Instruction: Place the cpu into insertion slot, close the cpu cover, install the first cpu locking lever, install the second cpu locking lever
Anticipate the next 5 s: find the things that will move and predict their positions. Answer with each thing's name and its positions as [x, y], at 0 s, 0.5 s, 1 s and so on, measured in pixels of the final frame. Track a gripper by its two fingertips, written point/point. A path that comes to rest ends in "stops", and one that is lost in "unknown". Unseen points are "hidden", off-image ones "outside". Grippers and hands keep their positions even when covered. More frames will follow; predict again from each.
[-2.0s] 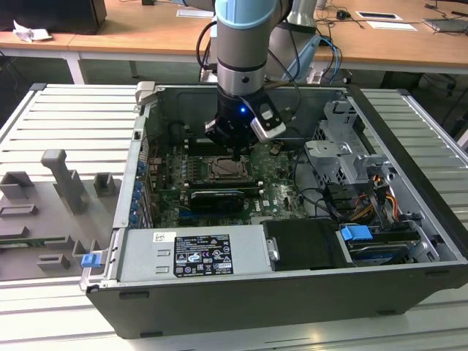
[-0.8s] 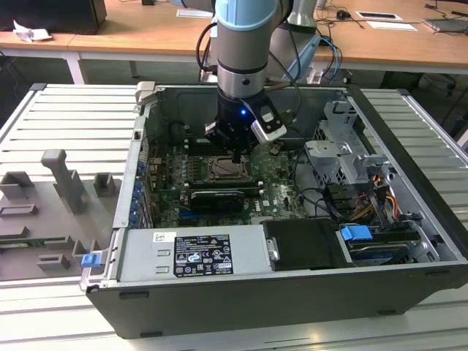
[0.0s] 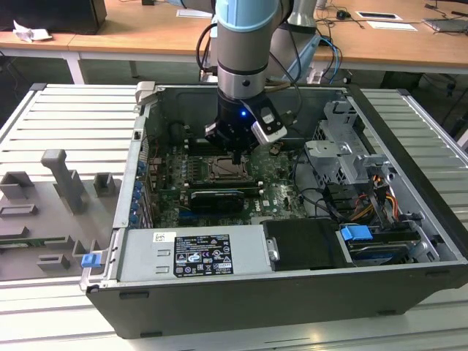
gripper: [237, 165]/[236, 165] [237, 166]/[237, 166] [237, 165]/[237, 165] [237, 166]/[237, 166] [238, 169]/[238, 169] [239, 174]/[239, 174] [239, 174]/[239, 174] [237, 176]/[237, 176] [228, 175]/[228, 175] [224, 178]/[224, 178] [218, 179]/[218, 180]

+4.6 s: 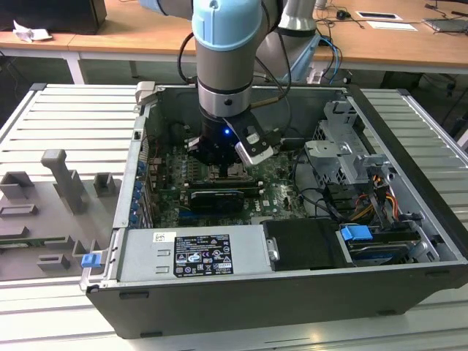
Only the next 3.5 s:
gripper: [224, 179]/[223, 179] [217, 180]/[217, 180] [214, 181]/[213, 181] [213, 183]/[213, 183] [212, 183]/[212, 183] [210, 183]/[209, 183] [209, 181]/[209, 181] [209, 178]/[208, 178]

